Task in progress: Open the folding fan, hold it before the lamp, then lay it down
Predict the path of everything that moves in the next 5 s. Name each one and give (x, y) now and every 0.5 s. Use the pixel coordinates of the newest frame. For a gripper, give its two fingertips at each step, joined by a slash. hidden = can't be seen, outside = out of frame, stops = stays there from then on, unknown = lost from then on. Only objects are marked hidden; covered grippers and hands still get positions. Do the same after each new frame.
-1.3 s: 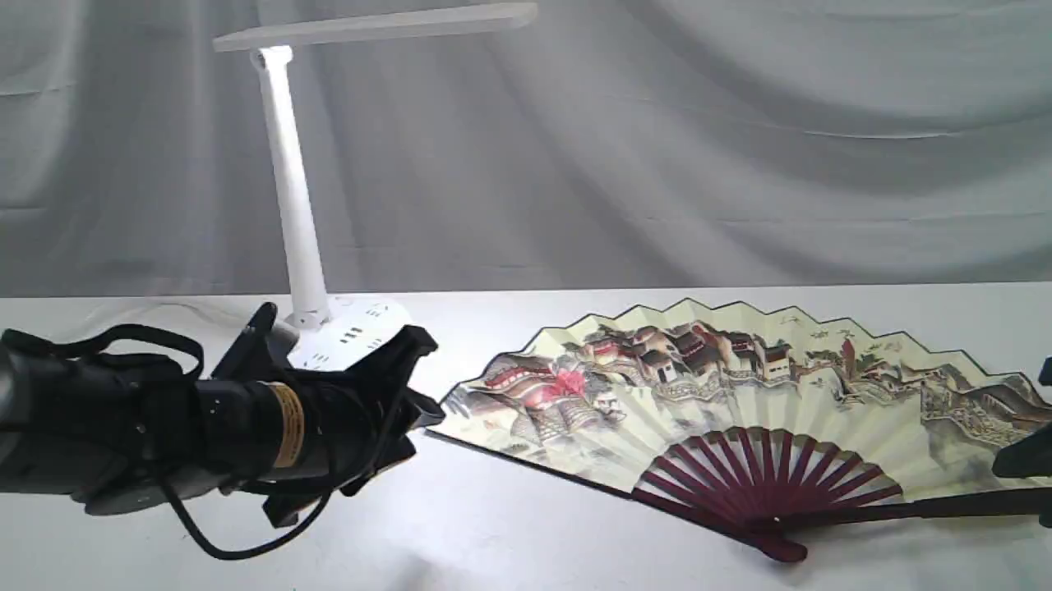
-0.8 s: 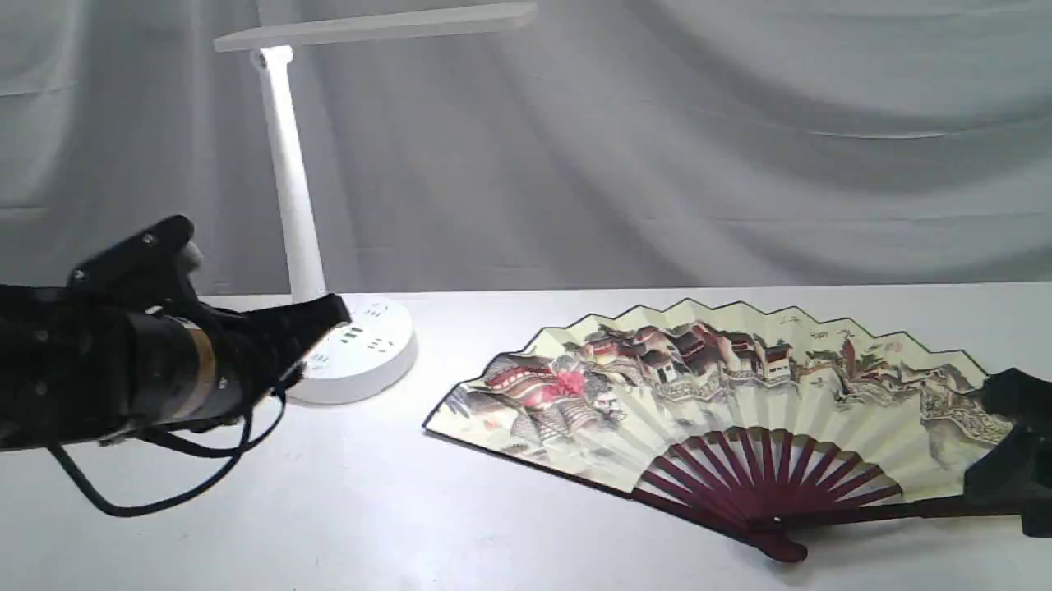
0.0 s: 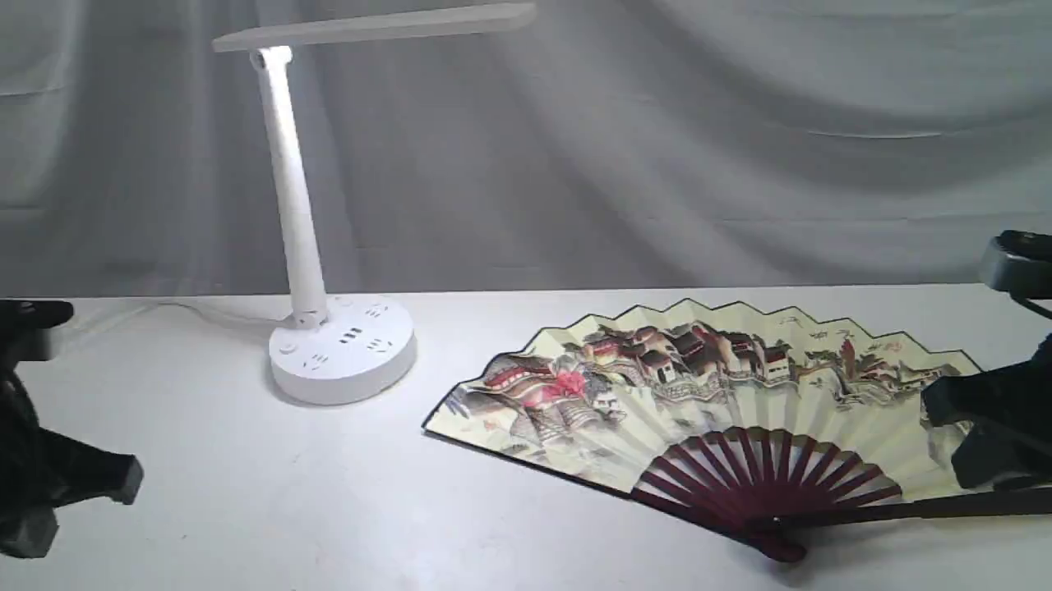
robot's left gripper: (40, 542)/(41, 542) (8, 499)/(8, 499) (14, 467)/(14, 467) (24, 451)/(24, 451) outside outside outside outside outside outside outside
robot's right gripper: (959, 474)/(990, 477) (979, 481)/(1007, 482) (1008, 489)/(1008, 489) outside outside outside outside outside outside outside outside

